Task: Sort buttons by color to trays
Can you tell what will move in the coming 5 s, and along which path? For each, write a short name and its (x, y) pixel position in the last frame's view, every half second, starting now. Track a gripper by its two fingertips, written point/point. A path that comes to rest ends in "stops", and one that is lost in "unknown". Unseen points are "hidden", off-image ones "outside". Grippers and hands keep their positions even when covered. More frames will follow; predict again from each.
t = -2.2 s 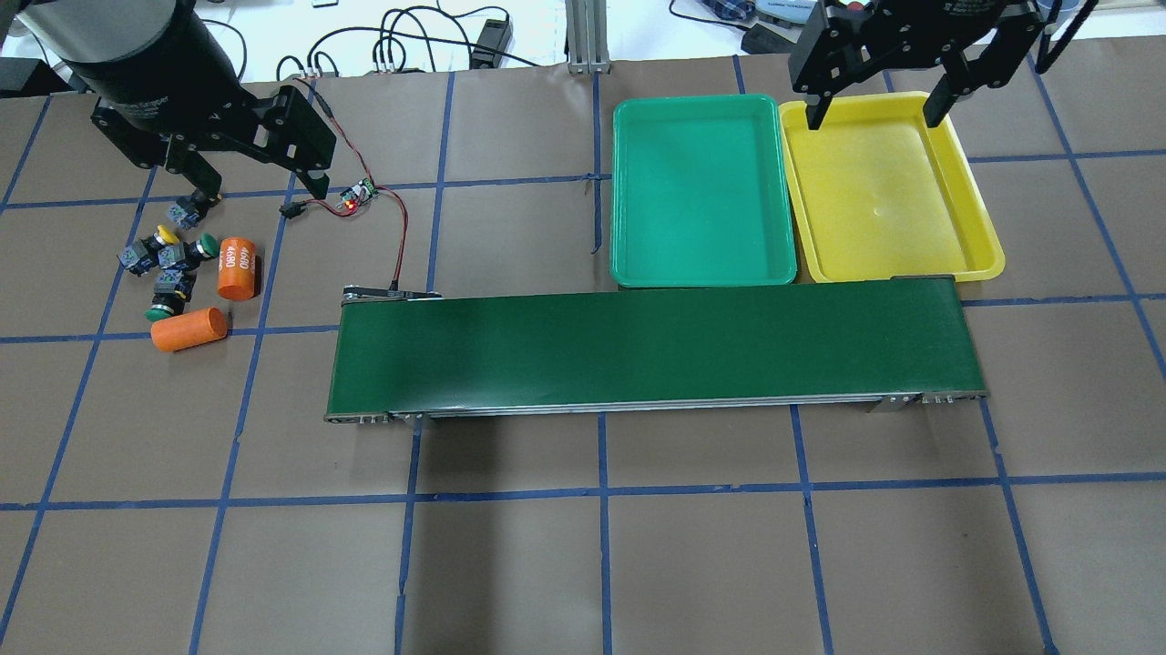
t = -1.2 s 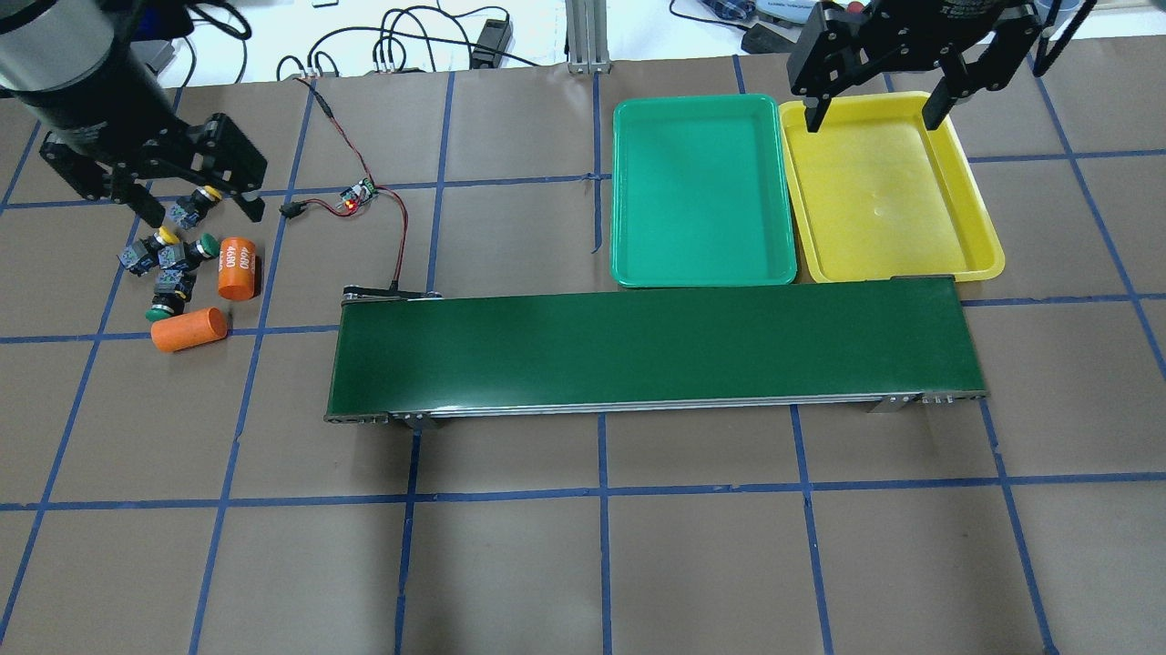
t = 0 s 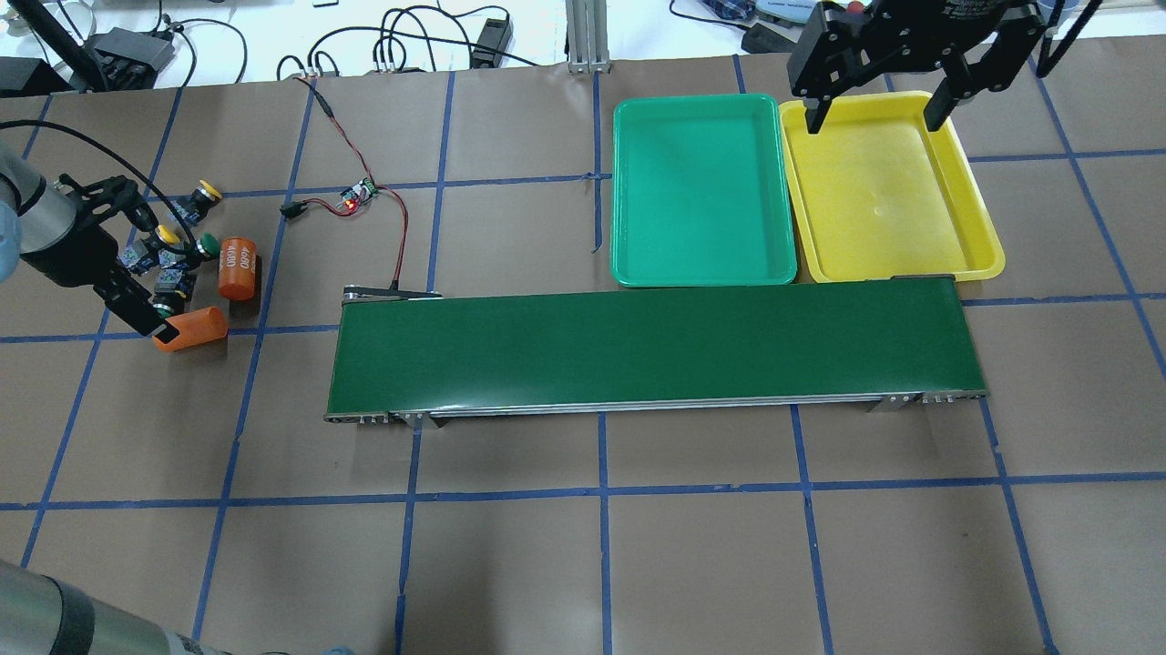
plain orange cylinder: (189, 329) (189, 329) (192, 329) (194, 331) (194, 334) (195, 335) (190, 336) (217, 336) (297, 328) (369, 337) (388, 349)
robot's left gripper: (146, 301)/(172, 336) (160, 309)/(184, 349) (178, 321)/(200, 362) (173, 310)/(195, 355) (177, 315)/(196, 358) (190, 318)/(203, 346) (187, 325)/(205, 344) (190, 324)/(219, 332) (284, 319)/(317, 321) (360, 322)/(389, 335) (387, 336)/(399, 366)

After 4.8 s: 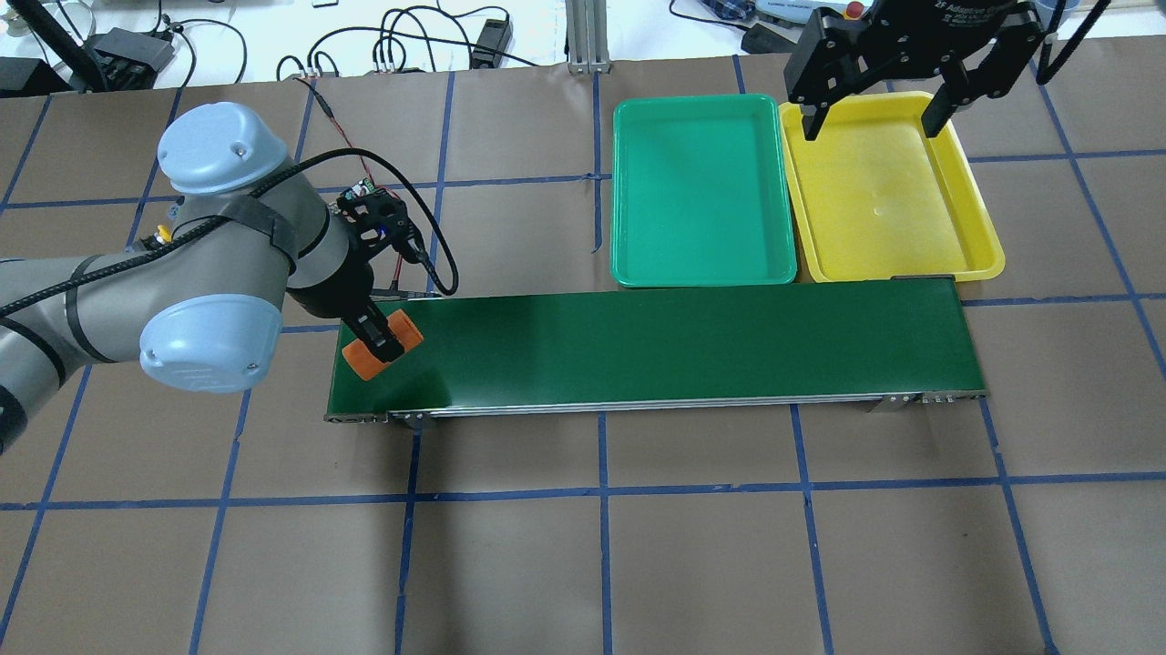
plain orange cylinder: (383, 344) (398, 357) (414, 352) (430, 346) (446, 343) (463, 345) (477, 345) (491, 343) (505, 342) (520, 342) (536, 342)
robot's left gripper: (375, 328)/(395, 353) (399, 343)/(405, 375) (404, 331)/(412, 378) (367, 289)/(392, 352) (236, 270)/(298, 294) (165, 242)/(232, 241) (117, 239)/(170, 256) (97, 229)/(136, 258) (107, 245)/(139, 276) (126, 253)/(153, 282) (131, 256)/(144, 270)
robot's right gripper: (811, 131)/(921, 130) (812, 133)/(922, 131) (813, 134)/(924, 132) (813, 134)/(923, 132) (810, 135)/(920, 133) (812, 156)/(922, 154) (813, 162)/(923, 159) (813, 178)/(920, 168) (832, 198)/(922, 161) (897, 218)/(961, 163) (1007, 259)/(1053, 202)

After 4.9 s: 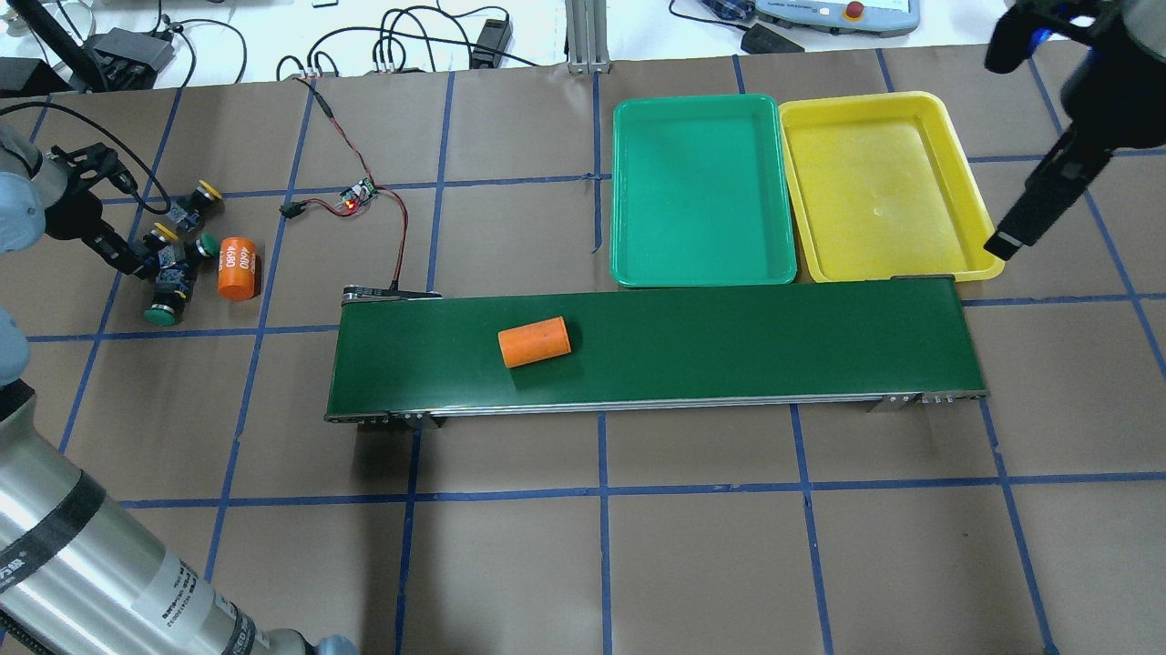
plain orange cylinder: (534, 342) (549, 342) (564, 341) (579, 340) (595, 340) (609, 339) (624, 338) (638, 338) (653, 337) (668, 337) (683, 335)
yellow push button: (148, 247) (141, 231) (238, 258) (347, 289) (400, 332) (417, 350) (424, 351) (437, 354) (452, 356) (466, 355) (479, 355)
robot's left gripper: (133, 258)/(146, 272) (124, 248)/(141, 258) (217, 287)/(240, 289) (330, 308)/(352, 323) (376, 348)/(384, 375) (394, 351)/(395, 380) (401, 344)/(400, 373) (402, 325)/(401, 385) (349, 280)/(362, 345) (202, 205)/(231, 251) (127, 203)/(162, 237)
robot's right gripper: (992, 252)/(1038, 194) (1048, 296)/(1075, 233) (995, 344)/(1001, 275) (950, 355)/(943, 286) (934, 364)/(924, 296) (930, 367)/(920, 300) (932, 363)/(921, 296) (932, 362)/(921, 295) (931, 363)/(920, 295) (921, 367)/(910, 300) (919, 376)/(900, 310)

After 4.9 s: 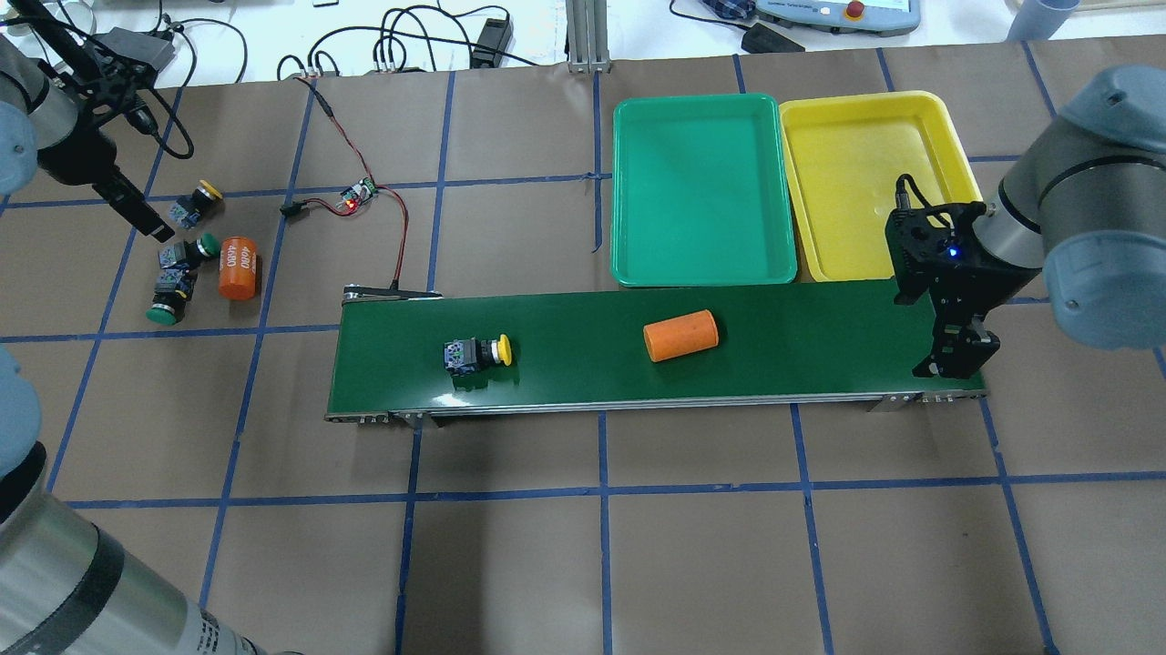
plain orange cylinder: (681, 335) (696, 335) (711, 335) (727, 335) (743, 333) (757, 333) (773, 333) (789, 331) (804, 331) (820, 331) (835, 330)
yellow push button: (477, 355) (492, 353) (507, 353) (523, 353) (538, 351) (553, 351) (567, 351) (583, 350) (598, 349) (614, 349) (629, 349)
yellow push button: (195, 204) (195, 204) (195, 204) (195, 204) (195, 204) (194, 205) (202, 186) (283, 235) (359, 283) (393, 323) (413, 343)
robot's left gripper: (132, 199)/(165, 235) (120, 203)/(165, 225) (153, 187)/(200, 198) (167, 197)/(213, 204) (177, 206)/(212, 214) (181, 211)/(201, 216) (176, 187)/(197, 193) (265, 236)/(285, 250) (355, 288)/(367, 310) (384, 320)/(393, 346) (408, 339)/(417, 364)
robot's right gripper: (918, 374)/(901, 308) (922, 378)/(893, 313) (893, 356)/(867, 290) (865, 357)/(838, 291) (862, 355)/(835, 289) (884, 358)/(862, 291) (881, 367)/(861, 299) stops

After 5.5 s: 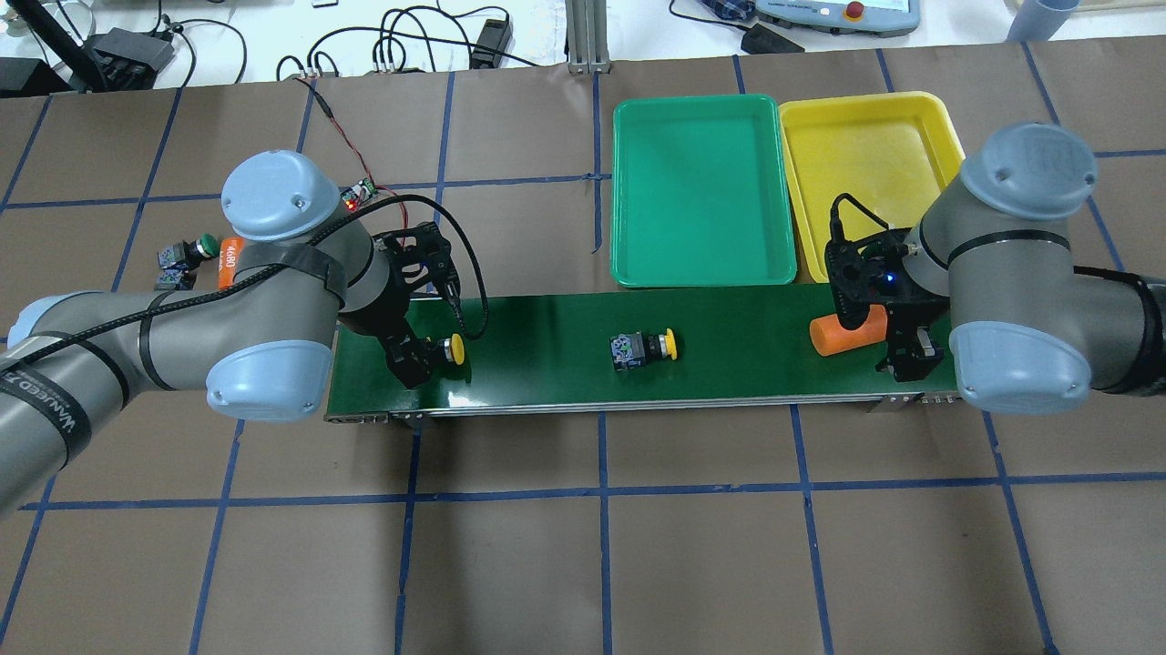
plain orange cylinder: (849, 329) (865, 329) (881, 329) (899, 328) (921, 325) (941, 322) (946, 326) hidden hidden hidden hidden
yellow push button: (643, 348) (659, 347) (676, 346) (692, 346) (709, 345) (724, 344) (742, 344) (758, 344) (776, 343) (793, 342) (809, 342)
yellow push button: (432, 353) (447, 352) (461, 351) (477, 350) (494, 349) (509, 349) (526, 349) (542, 347) (558, 346) (575, 346) (591, 346)
green push button: (188, 253) (188, 253) (188, 253) (188, 253) (188, 253) (187, 253) (183, 245) (202, 226) (317, 279) (389, 320) (419, 341)
robot's left gripper: (402, 317)/(423, 370) (286, 241)/(309, 294) (169, 182)/(177, 230) (173, 202)/(183, 242) (185, 223)/(194, 260) (195, 240)/(206, 269) (193, 236)/(198, 250) (218, 207)/(223, 222) (343, 261)/(345, 280) (415, 318)/(416, 339) (431, 330)/(432, 364)
robot's right gripper: (881, 366)/(864, 298) (877, 365)/(861, 297) (877, 365)/(861, 296) (878, 364)/(861, 295) (878, 362)/(861, 293) (869, 350)/(853, 280) (862, 356)/(844, 287) (856, 358)/(838, 290) (849, 362)/(832, 296) (840, 373)/(824, 308) (835, 376)/(820, 311)

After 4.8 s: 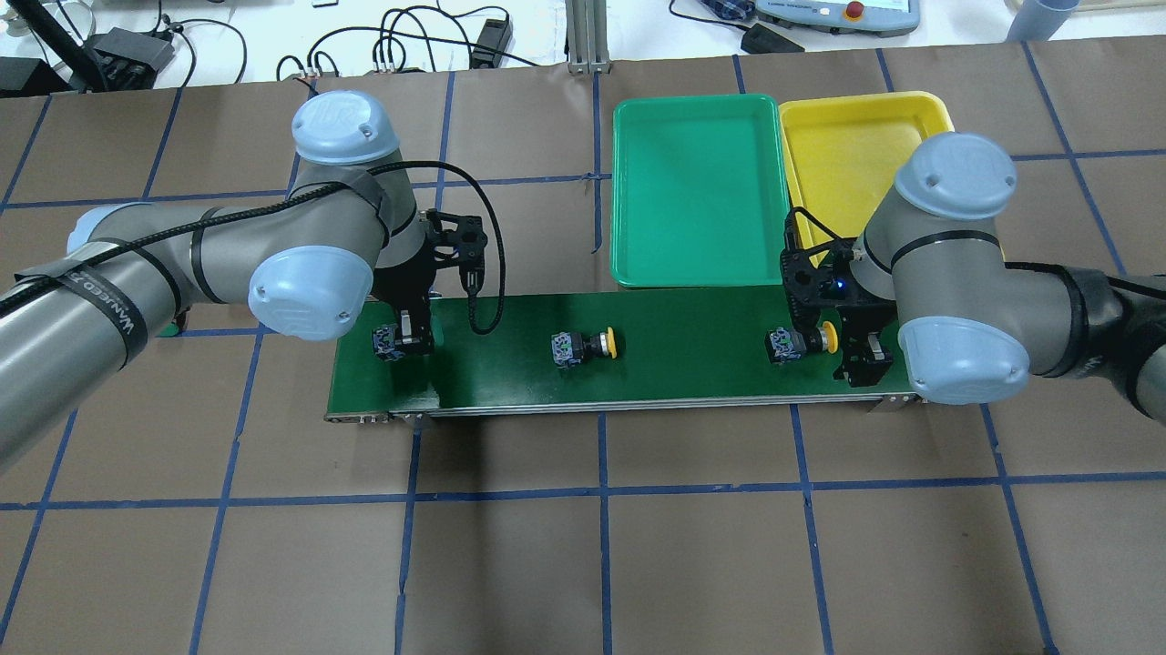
yellow push button: (802, 342) (819, 342) (836, 342) (848, 340) (853, 301) (856, 230) (855, 208) (840, 224) stops
yellow push button: (585, 346) (600, 346) (616, 346) (632, 345) (648, 344) (664, 343) (680, 342) (695, 342) (710, 342) (727, 341) (741, 340)
green push button: (406, 338) (436, 343) (452, 342) (468, 342) (484, 341) (499, 340) (514, 340) (529, 340) (544, 338) (560, 338) (574, 338)
orange cylinder with white print: hidden hidden (237, 267) (237, 267) (237, 267) (237, 267) (236, 268) (248, 272) (292, 283) (352, 308) (404, 331)
robot's left gripper: (425, 329)/(425, 351) (426, 298)/(427, 359) (335, 247)/(346, 299) (224, 247)/(247, 286) (139, 255)/(188, 270) (182, 257)/(240, 252) (207, 264)/(259, 257) (223, 267)/(254, 264) (300, 281)/(328, 291) (367, 298)/(384, 324) (420, 314)/(425, 348)
robot's right gripper: (838, 375)/(822, 310) (830, 376)/(815, 314) (826, 366)/(815, 325) (824, 358)/(817, 330) (828, 338)/(820, 309) (834, 237)/(827, 210) (847, 225)/(840, 199) (857, 242)/(841, 188) (870, 265)/(852, 204) (862, 326)/(845, 261) (856, 365)/(839, 297)

